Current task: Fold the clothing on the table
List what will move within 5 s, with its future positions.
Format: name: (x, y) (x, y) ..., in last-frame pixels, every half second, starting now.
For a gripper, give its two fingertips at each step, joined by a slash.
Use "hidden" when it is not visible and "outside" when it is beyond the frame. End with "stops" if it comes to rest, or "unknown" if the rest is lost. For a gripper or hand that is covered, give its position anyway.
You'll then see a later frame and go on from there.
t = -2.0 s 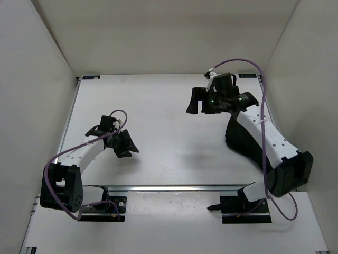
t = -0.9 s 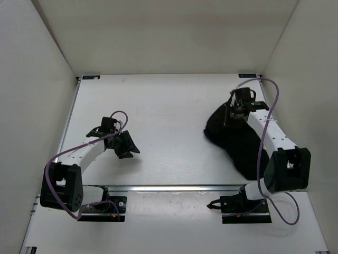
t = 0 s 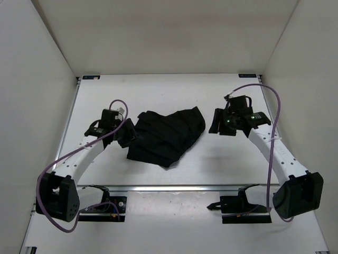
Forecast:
black pleated skirt: (165, 136) (165, 136) (160, 132) (168, 126) (196, 123) (199, 124) (193, 129) (188, 133) stops
robot's left gripper: (136, 142)/(144, 137) (144, 159)/(155, 155) (120, 136)/(129, 129) (107, 115)/(118, 109) (142, 135)/(153, 131) (169, 136)/(179, 131) (130, 124)/(138, 117) (156, 162)/(167, 158) (166, 166)/(178, 159) (173, 163)/(173, 163) (172, 162)/(172, 162)
robot's right gripper: (209, 133)/(217, 134) (184, 153)/(194, 150) (162, 146)/(163, 145) (182, 105)/(182, 105) (218, 140)/(229, 145) (215, 125)/(222, 127) (165, 149)/(169, 148) (206, 121)/(214, 123) (218, 126)/(226, 130) (207, 118)/(215, 124) (207, 117)/(211, 120)

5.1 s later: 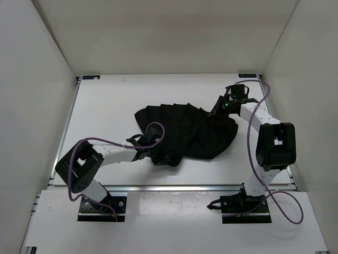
black pleated skirt: (188, 132) (191, 118) (177, 98) (173, 107) (175, 101) (171, 124) (171, 125) (172, 125) (177, 131) (181, 137) (183, 131)
robot's left gripper: (171, 162)/(171, 162) (154, 99)/(154, 98) (150, 79)/(151, 79) (150, 61)/(151, 60) (150, 121)/(151, 118) (142, 150)/(148, 144) (139, 162)/(149, 157) (143, 153)/(143, 153) (143, 166)/(143, 166) (149, 114)/(153, 110) (141, 126)/(146, 119)
robot's right gripper: (208, 117)/(208, 117) (215, 92)/(215, 92) (223, 77)/(223, 77) (214, 62)/(214, 62) (214, 110)/(214, 110) (212, 137)/(219, 139) (198, 147)/(209, 150) (204, 147)/(204, 147) (208, 166)/(208, 166) (215, 122)/(217, 123) (220, 125)/(229, 133)

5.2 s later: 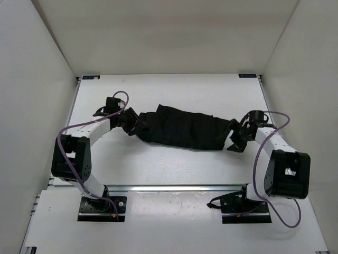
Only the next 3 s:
black pleated skirt: (183, 129) (188, 127) (188, 126) (175, 125) (170, 128) (171, 127) (173, 126)
robot's left gripper: (142, 132)/(148, 125) (147, 139)/(147, 139) (160, 141)/(160, 141) (159, 140)/(159, 140) (156, 142)/(159, 140) (151, 144)/(156, 141) (139, 143)/(145, 138)
robot's right gripper: (217, 139)/(226, 148) (217, 144)/(217, 144) (221, 120)/(221, 120) (161, 119)/(161, 119) (157, 139)/(157, 139) (157, 142)/(165, 139) (175, 121)/(191, 118)

